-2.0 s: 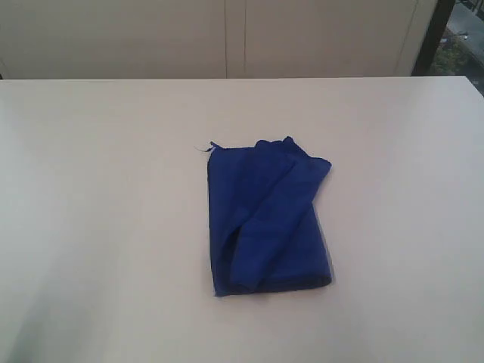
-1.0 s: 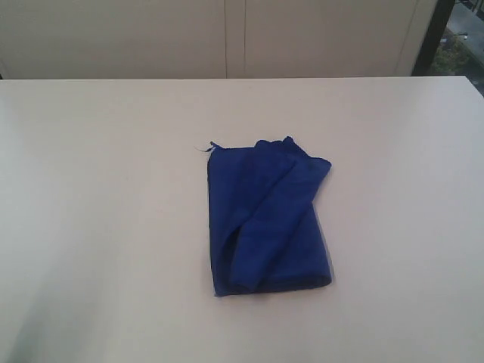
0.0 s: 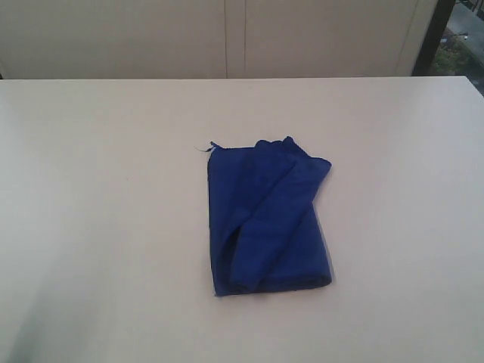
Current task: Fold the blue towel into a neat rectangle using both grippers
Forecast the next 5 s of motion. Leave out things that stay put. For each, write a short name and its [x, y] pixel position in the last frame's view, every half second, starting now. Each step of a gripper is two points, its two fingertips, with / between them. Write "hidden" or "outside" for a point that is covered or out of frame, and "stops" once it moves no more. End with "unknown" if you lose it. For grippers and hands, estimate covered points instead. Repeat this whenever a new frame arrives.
robot's right gripper: outside [433, 156]/[433, 156] [306, 138]/[306, 138] [283, 148]/[298, 152] [283, 157]/[294, 161] [288, 157]/[288, 157] [312, 145]/[312, 145] [322, 146]/[323, 146] [324, 149]/[324, 149] [326, 158]/[326, 158] [327, 162]/[328, 162]

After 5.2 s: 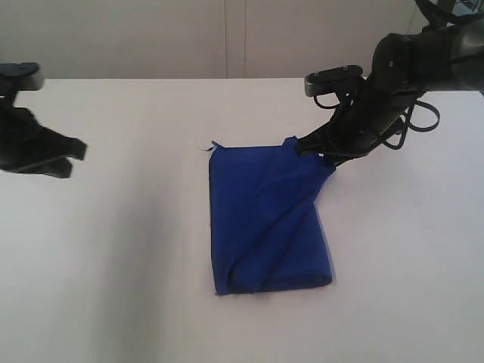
blue towel: [268, 218] [268, 218] [267, 216] [267, 210] [268, 198] [259, 222] [243, 265] [240, 252] [236, 230] [236, 221] [236, 222]
robot's left gripper: [52, 172]/[55, 171] [201, 144]/[213, 142] [219, 150]/[222, 150] [176, 134]/[178, 135] [133, 76]/[136, 76] outside outside [55, 131]/[58, 131] [54, 128]/[57, 128] [56, 133]/[58, 133] [57, 136]/[60, 136]
robot's right gripper: [327, 164]/[328, 163] [328, 166]/[329, 165] [328, 166]/[329, 165] [345, 120]/[346, 120] [414, 70]/[414, 69] outside outside [411, 102]/[412, 102] [415, 114]/[416, 114] [399, 124]/[400, 124] [411, 123]/[412, 123]

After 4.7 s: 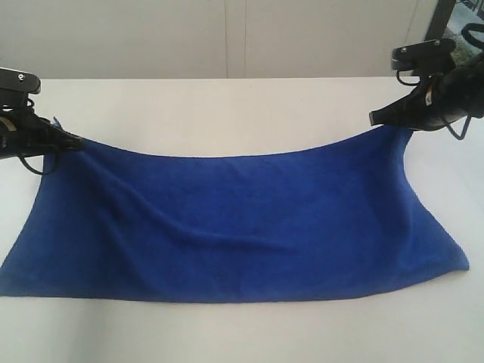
robot's left gripper: [55, 130]/[58, 130] [57, 135]/[60, 135] [41, 133]/[74, 134] [20, 157]/[42, 158] [33, 241]/[36, 240] [36, 258]/[39, 258] [35, 258]/[38, 258] [30, 265]/[33, 265] [22, 275]/[25, 275] [11, 289]/[14, 290] [10, 288]/[13, 289]
robot's right gripper: [409, 121]/[409, 121] [409, 126]/[410, 126] [402, 123]/[430, 119] [467, 148]/[473, 148] [469, 241]/[469, 241] [448, 275]/[449, 275] [464, 291]/[464, 291] [458, 258]/[458, 258] [456, 251]/[456, 251] [456, 250]/[456, 250] [454, 246]/[454, 246]

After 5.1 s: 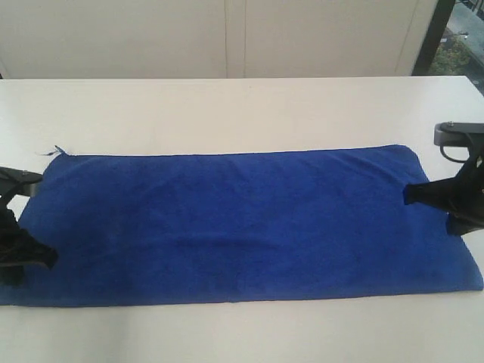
blue towel: [237, 228] [237, 228] [237, 228] [237, 228] [267, 226] [306, 225] [276, 214] [229, 210] [197, 225] stops
robot's left gripper: [12, 281]/[15, 281] outside outside stops
robot's right gripper: [454, 235]/[454, 236] [455, 187]/[455, 187] [421, 201]/[451, 201] [426, 206]/[436, 207] [467, 205]/[469, 205] outside [422, 92]/[423, 92] [242, 57]/[243, 56] [115, 171]/[118, 170] [100, 140]/[136, 129] [254, 144]/[255, 144]

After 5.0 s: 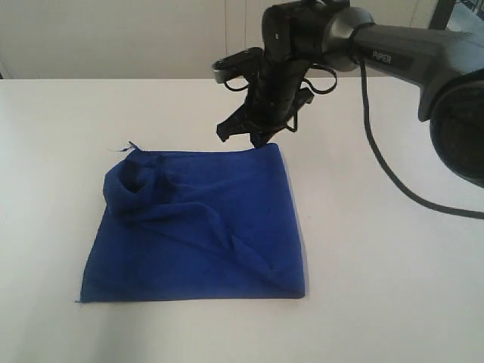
blue towel: [197, 225] [203, 222] [247, 216] [264, 239] [278, 249] [278, 249] [279, 247] [286, 240] [295, 234] [297, 233] [299, 232]
robot's right gripper: [254, 144]/[255, 144] [281, 160]/[281, 160] [339, 176]/[339, 176] [371, 232]/[371, 232] [352, 214]/[352, 214] [303, 135]/[304, 135] [317, 160]/[317, 160] [336, 158]/[336, 158] [358, 153]/[358, 153] [352, 126]/[352, 126] [340, 148]/[340, 148]

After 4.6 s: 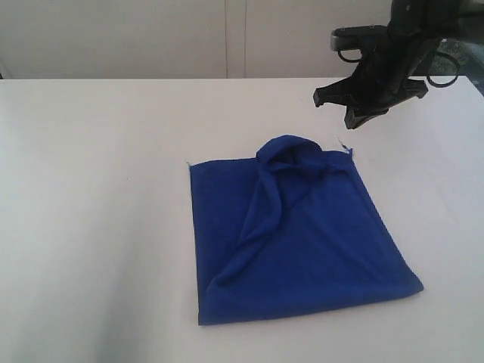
robot's left gripper: outside outside outside outside [124, 191]/[127, 191] [125, 188]/[128, 188] [125, 187]/[128, 188] [125, 187]/[128, 187] [125, 186]/[128, 187] [126, 182]/[129, 183] [131, 181]/[134, 181]
robot's right gripper: [350, 125]/[350, 125] [338, 158]/[339, 158] [349, 159]/[349, 159] [354, 122]/[354, 122] [325, 148]/[341, 153] [322, 170]/[337, 177] [316, 164]/[329, 172] [318, 141]/[332, 149] [328, 153]/[342, 161] [320, 162]/[333, 171] [326, 150]/[327, 151]

